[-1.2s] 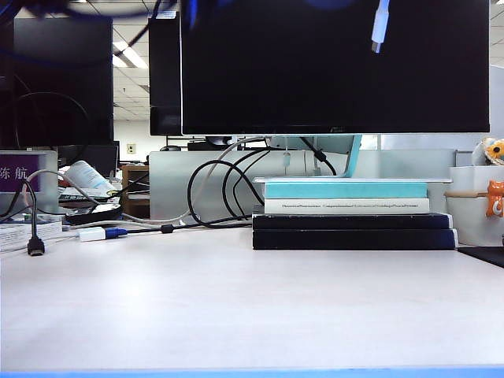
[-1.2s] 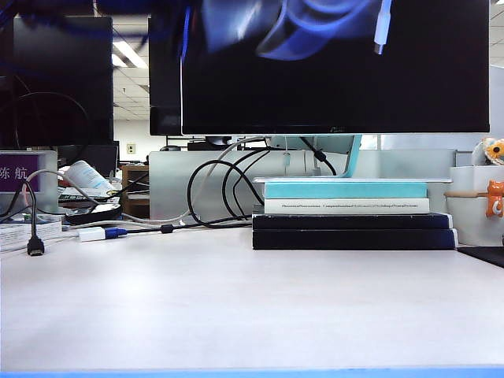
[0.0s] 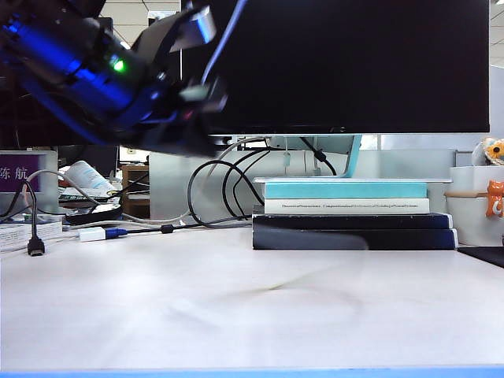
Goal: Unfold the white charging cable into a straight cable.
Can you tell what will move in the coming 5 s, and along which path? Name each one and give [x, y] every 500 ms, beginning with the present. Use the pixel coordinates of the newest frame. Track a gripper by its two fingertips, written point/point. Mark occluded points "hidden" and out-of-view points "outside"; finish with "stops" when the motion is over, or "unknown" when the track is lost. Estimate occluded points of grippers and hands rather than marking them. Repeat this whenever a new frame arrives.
white charging cable: [232, 193] [191, 160] [193, 142] [226, 198] [266, 260] stops
robot's left gripper: [208, 151]/[223, 151] [123, 115]/[138, 125] [54, 124]/[71, 138] [11, 155]/[27, 171] [13, 171]/[40, 191] [45, 176]/[80, 189] outside outside outside outside outside

